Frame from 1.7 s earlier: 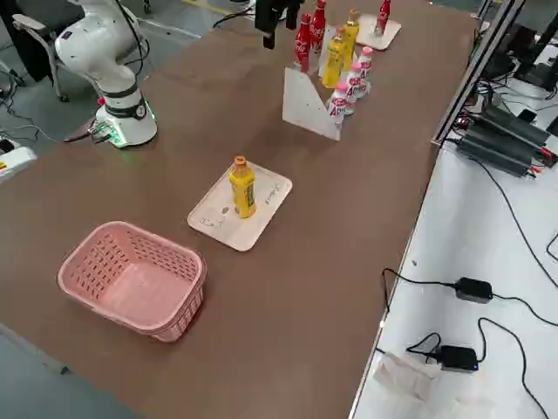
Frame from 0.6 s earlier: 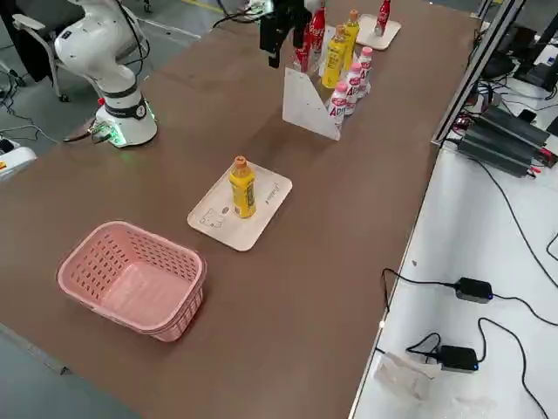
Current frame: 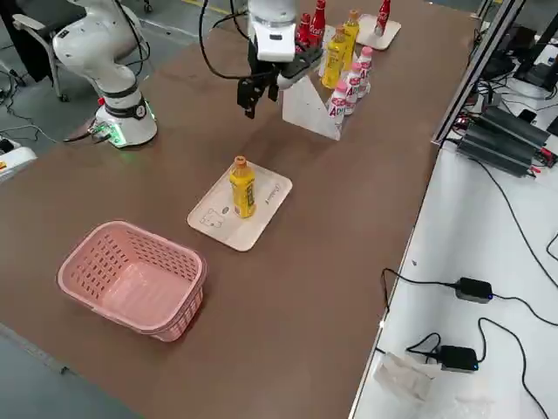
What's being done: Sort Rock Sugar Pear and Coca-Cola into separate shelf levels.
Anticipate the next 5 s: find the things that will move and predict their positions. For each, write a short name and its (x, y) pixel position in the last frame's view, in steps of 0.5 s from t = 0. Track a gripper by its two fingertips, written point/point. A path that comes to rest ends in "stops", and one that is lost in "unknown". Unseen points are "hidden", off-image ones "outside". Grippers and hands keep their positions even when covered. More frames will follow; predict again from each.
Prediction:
yellow pear drink bottle: (243, 189) (243, 189) (243, 189) (243, 189) (243, 189) (243, 189) (243, 189) (256, 175) (273, 144) (297, 89) (311, 60)
red Coca-Cola bottle: (383, 16) (383, 16) (383, 16) (383, 16) hidden hidden hidden hidden (333, 3) (332, 7) (333, 8)
robot's left gripper: outside (401, 3)/outside (399, 6)/(401, 1) (398, 6)/(399, 4) outside outside outside outside outside outside outside
robot's right gripper: (251, 117)/(272, 101) (241, 146)/(261, 130) (236, 163)/(256, 147) (236, 170)/(254, 153) (235, 173)/(252, 157) (236, 172)/(249, 160) (238, 170)/(246, 163) (243, 166)/(250, 159) (272, 124)/(276, 116) (298, 53)/(301, 46) (315, 19)/(318, 13)

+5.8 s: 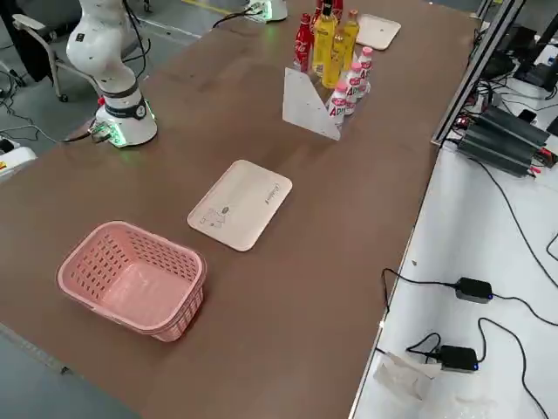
yellow pear drink bottle: (324, 42) (324, 47) (326, 55) (328, 62) (325, 69) (322, 76) (320, 79) (322, 77) stops
robot's left gripper: outside (346, 6)/(344, 2) (350, 5)/outside outside outside outside outside outside outside outside outside
robot's right gripper: (327, 15)/(329, 9) (327, 20)/(330, 14) (328, 28)/(330, 22) (331, 37)/(334, 31) (328, 48)/(331, 42) (326, 56)/(329, 50) (325, 55)/(333, 43) (333, 53)/(348, 34) (330, 79)/(342, 55) (297, 64)/(311, 45) (270, 36)/(290, 20)

